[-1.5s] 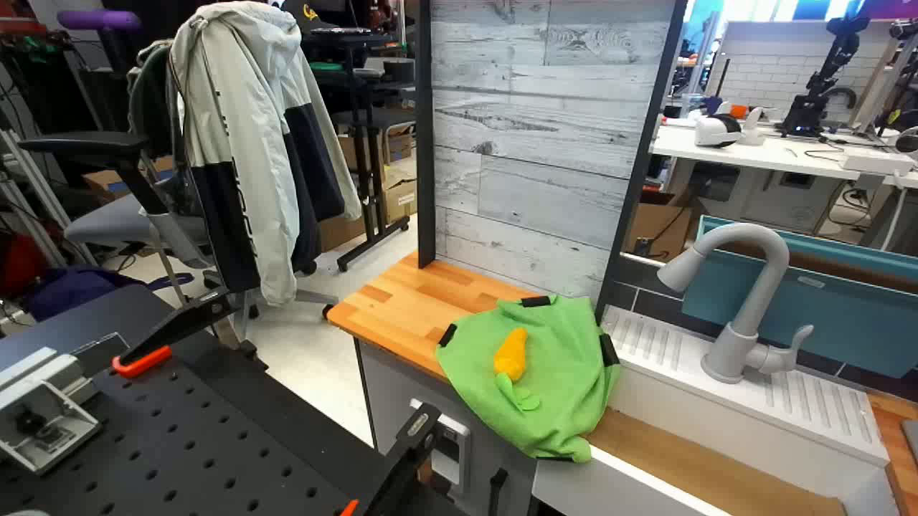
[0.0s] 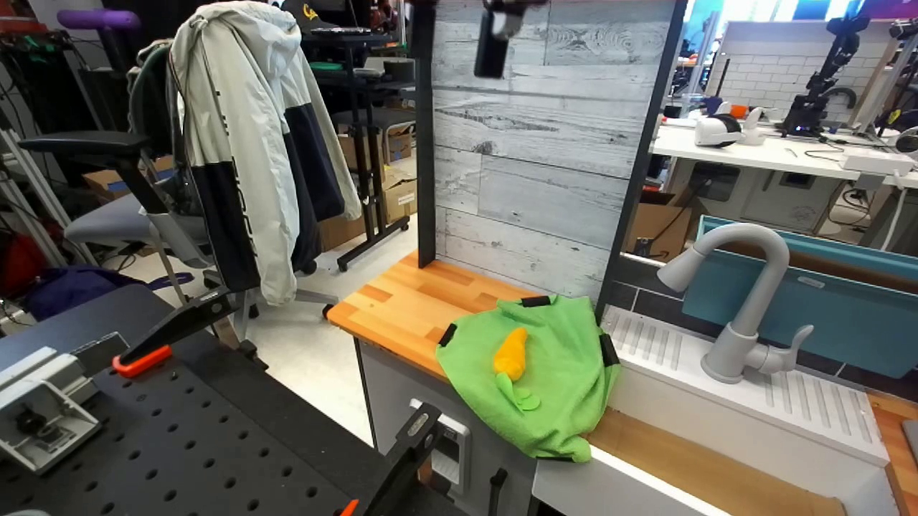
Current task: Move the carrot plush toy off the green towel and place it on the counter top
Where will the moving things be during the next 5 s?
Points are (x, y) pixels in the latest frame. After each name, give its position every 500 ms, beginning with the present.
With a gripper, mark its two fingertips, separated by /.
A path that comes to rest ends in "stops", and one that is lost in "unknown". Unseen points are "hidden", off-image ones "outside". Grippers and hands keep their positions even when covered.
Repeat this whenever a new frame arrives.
gripper: (490, 77)/(425, 61) (544, 236)/(486, 201) (551, 328)/(500, 286) (548, 382)/(505, 338) (547, 396)/(508, 355) (533, 381)/(508, 356) (525, 365)/(522, 362) (528, 354)/(527, 353) (536, 340)/(517, 324) (532, 340)/(491, 308) (513, 346)/(486, 326)

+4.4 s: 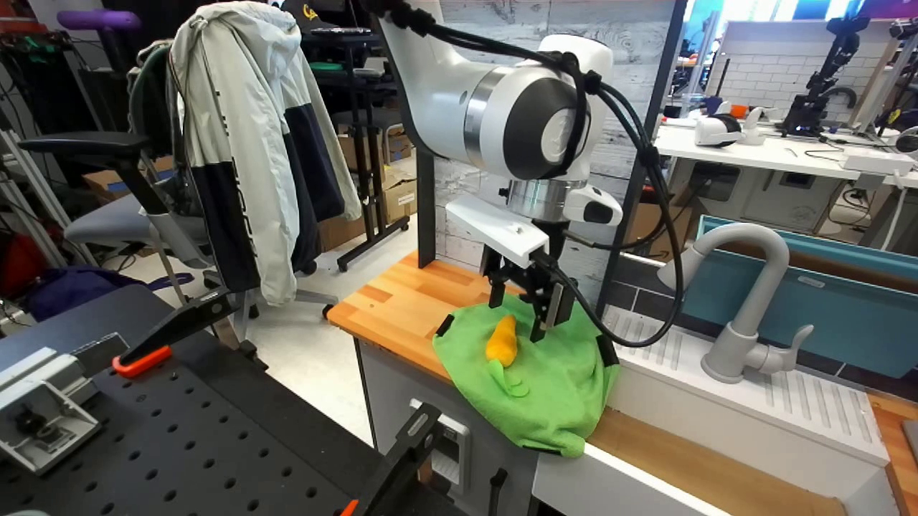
orange carrot plush toy: (502, 351) (502, 351) (499, 353) (501, 349) (506, 325) (479, 290) (443, 269) (429, 276) (419, 290) (422, 304) (423, 301)
gripper: (535, 338)/(497, 309) (517, 346)/(485, 322) (503, 344)/(495, 338) (501, 340)/(500, 340) (512, 311)/(511, 310) (486, 271)/(485, 271) (448, 255)/(447, 254) (428, 256)/(427, 256) (423, 276)/(422, 275) (425, 295)/(424, 294) (439, 298)/(418, 288)

